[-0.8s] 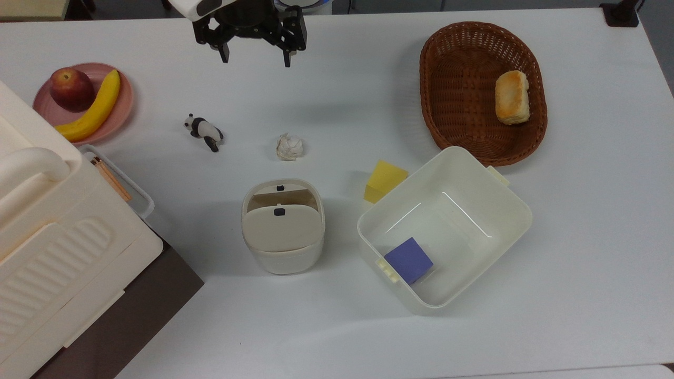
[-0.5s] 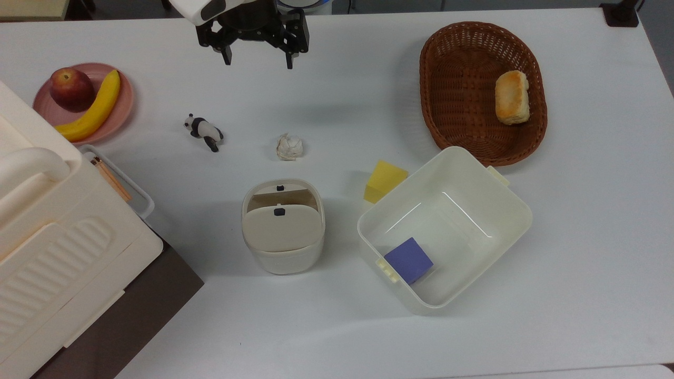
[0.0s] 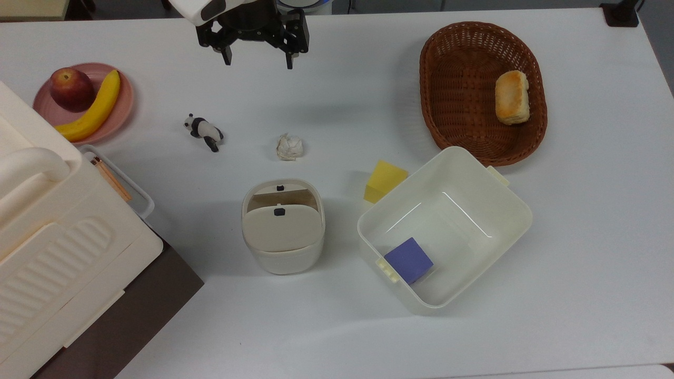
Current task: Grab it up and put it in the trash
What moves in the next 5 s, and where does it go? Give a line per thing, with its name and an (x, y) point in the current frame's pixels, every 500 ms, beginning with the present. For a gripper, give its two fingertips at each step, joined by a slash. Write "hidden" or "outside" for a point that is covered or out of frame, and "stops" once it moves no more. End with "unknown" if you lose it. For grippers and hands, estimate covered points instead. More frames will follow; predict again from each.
crumpled white paper ball: (290, 147) (290, 147) (290, 147) (290, 147) (290, 147) (290, 147) (289, 148) (288, 153) (281, 151) (272, 185) hidden
gripper: (232, 60)/(287, 63) (229, 60)/(285, 63) (231, 67)/(286, 69) (247, 101)/(296, 100) (261, 123)/(307, 121) (264, 136)/(307, 134) (274, 144)/(306, 143) (280, 151)/(296, 151) (273, 144)/(291, 145) (261, 181)/(282, 183) (238, 185)/(294, 196)

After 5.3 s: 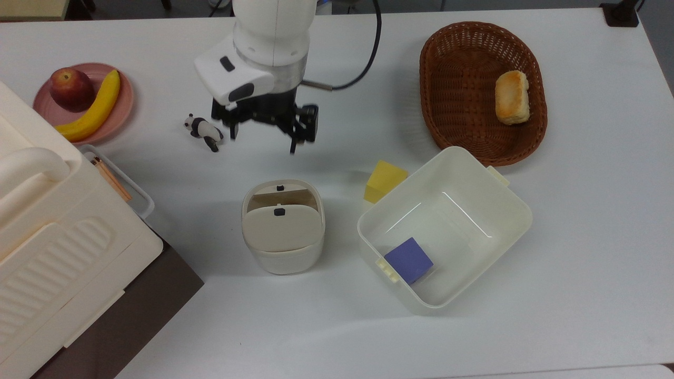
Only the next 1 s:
gripper: (236, 139)/(290, 152) (247, 95)/(301, 101) (227, 95)/(281, 98)

